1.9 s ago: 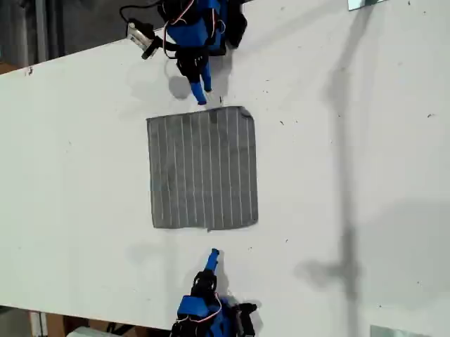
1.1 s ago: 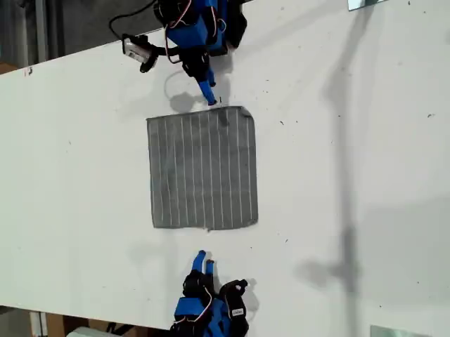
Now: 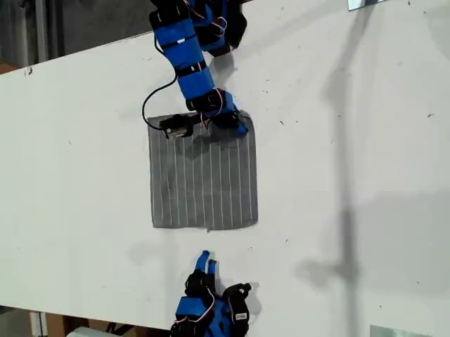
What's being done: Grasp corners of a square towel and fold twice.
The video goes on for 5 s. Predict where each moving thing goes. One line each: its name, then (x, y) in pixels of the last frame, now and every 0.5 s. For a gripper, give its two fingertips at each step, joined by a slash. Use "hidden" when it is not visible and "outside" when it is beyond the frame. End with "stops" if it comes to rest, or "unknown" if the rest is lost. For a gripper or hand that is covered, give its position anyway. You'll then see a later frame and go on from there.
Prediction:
gray striped towel: (203, 170) (203, 167) (203, 167) (205, 166) (206, 166) (196, 169) (185, 172) (175, 175) (171, 174) (167, 172) (166, 172)
robot's left gripper: (213, 258)/(209, 252) (211, 257)/(211, 249) (230, 227)/(233, 217) (247, 214)/(250, 203) (252, 206)/(252, 205) (237, 207)/(237, 207) (183, 222)/(183, 221) (158, 225)/(158, 225) (137, 227)/(137, 227) (144, 230)/(144, 229) (162, 222)/(162, 221)
robot's right gripper: (236, 117)/(232, 105) (235, 117)/(235, 117) (235, 117)/(235, 117) (237, 116)/(237, 116) (238, 117)/(238, 117) (226, 121)/(226, 121) (182, 127)/(182, 127) (148, 136)/(148, 136) (128, 140)/(128, 140) (148, 137)/(148, 137) (160, 128)/(160, 128)

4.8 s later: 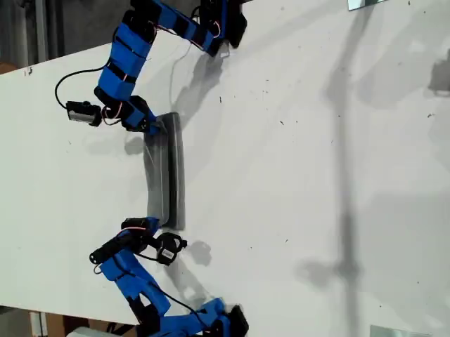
gray striped towel: (165, 171) (169, 172) (170, 173) (170, 172) (171, 155) (174, 134) (176, 141) (170, 160) (172, 163) stops
robot's left gripper: (156, 223)/(156, 223) (163, 222)/(163, 220) (149, 235)/(149, 221) (149, 238)/(148, 224) (160, 258)/(158, 243) (189, 275)/(184, 264) (206, 263)/(198, 255) (210, 260)/(203, 252) (212, 260)/(205, 251) (209, 259)/(203, 250) (207, 258)/(208, 251)
robot's right gripper: (155, 129)/(155, 129) (162, 127)/(162, 123) (160, 123)/(160, 103) (166, 112)/(166, 92) (170, 105)/(170, 104) (170, 85)/(170, 84) (157, 109)/(158, 108) (150, 161)/(150, 160) (153, 174)/(150, 158) (167, 134)/(167, 118) (196, 93)/(199, 85)

